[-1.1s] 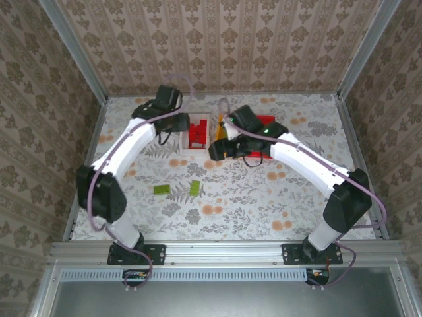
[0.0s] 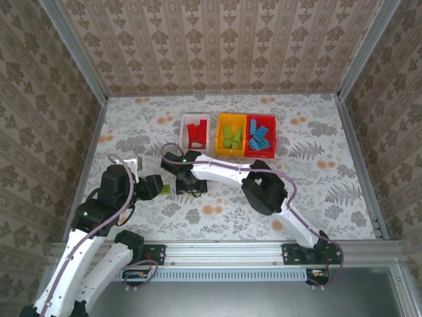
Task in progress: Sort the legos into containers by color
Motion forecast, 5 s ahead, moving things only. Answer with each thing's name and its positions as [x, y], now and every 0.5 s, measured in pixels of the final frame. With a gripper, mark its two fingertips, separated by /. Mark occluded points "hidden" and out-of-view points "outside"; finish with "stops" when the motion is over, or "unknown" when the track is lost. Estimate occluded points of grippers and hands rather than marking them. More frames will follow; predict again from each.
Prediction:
green lego brick: [194, 188] [194, 188] [216, 158] [233, 134] [234, 135] hidden [234, 135] [234, 135] hidden hidden hidden
green lego brick: [162, 190] [162, 190] [162, 190] [162, 190] [162, 190] [162, 190] [162, 190] [163, 183] [173, 157] [192, 149] [211, 141]
robot's left gripper: [145, 180]/[159, 178] [145, 181]/[159, 180] [163, 161]/[176, 161] [190, 145]/[204, 147] [178, 151]/[193, 149] [156, 183]/[165, 167] [162, 194]/[164, 177] [163, 192]/[164, 183] [177, 145]/[181, 140] [224, 122]/[230, 120] [226, 131]/[232, 130]
robot's right gripper: [185, 191]/[201, 190] [192, 189]/[199, 189] [208, 153]/[215, 153] [224, 131]/[231, 133] [222, 130]/[235, 131] [205, 174]/[217, 164] [205, 182]/[214, 169] [205, 181]/[214, 169] [228, 144]/[243, 138] [253, 124]/[269, 127] [249, 127]/[264, 130]

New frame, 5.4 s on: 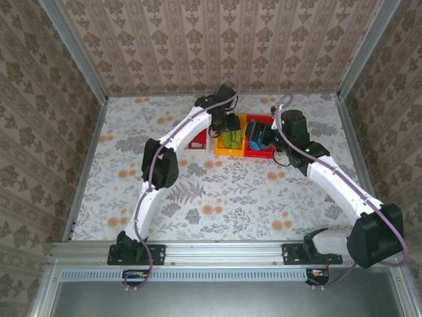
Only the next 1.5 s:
robot's left gripper: [225, 131]/[235, 129] [193, 122]/[214, 116] [121, 166]/[146, 160] [123, 162]/[146, 160]
robot's right gripper: [247, 127]/[262, 130] [254, 133]/[276, 136] [291, 151]/[317, 155] [287, 150]/[310, 152]

